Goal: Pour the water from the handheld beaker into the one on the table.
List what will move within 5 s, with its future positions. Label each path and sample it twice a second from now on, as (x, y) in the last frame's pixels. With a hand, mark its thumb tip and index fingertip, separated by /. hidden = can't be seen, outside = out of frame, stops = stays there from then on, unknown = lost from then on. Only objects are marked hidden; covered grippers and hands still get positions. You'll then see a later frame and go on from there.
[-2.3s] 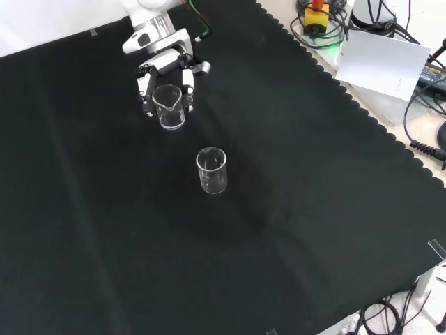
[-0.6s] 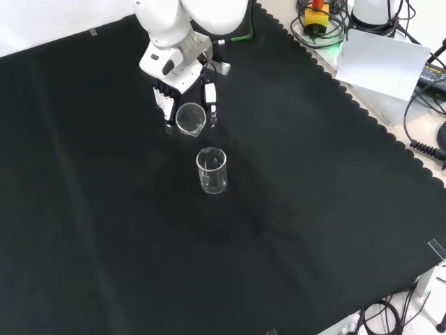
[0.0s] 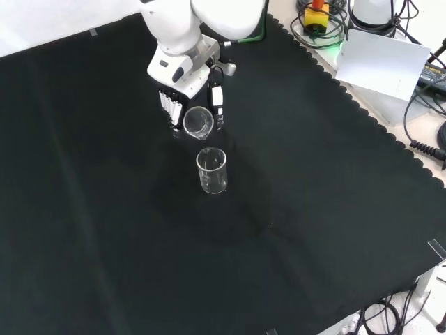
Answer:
clear glass beaker with spout: (198, 122) (203, 124) (206, 126) (207, 127) (207, 128) stops
white five-fingered robot hand: (220, 126)/(176, 135) (224, 128)/(181, 138) (226, 129)/(183, 140) (228, 130)/(185, 142) (228, 130)/(186, 143) (229, 130)/(185, 143) (229, 130)/(187, 144) stops

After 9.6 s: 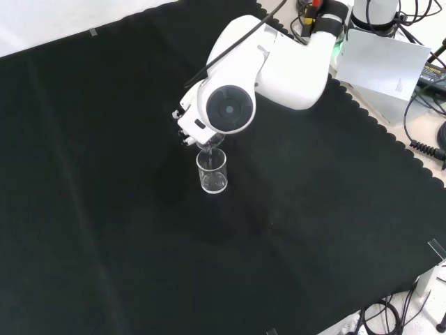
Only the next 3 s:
clear glass beaker with spout: (208, 128) (210, 129) (212, 131) (216, 134) (218, 136) (210, 130) (206, 124)
white five-fingered robot hand: (228, 128)/(185, 144) (230, 130)/(187, 146) (233, 132)/(190, 149) (236, 135)/(194, 153) (239, 137)/(196, 156) (231, 129)/(189, 147) (226, 124)/(183, 141)

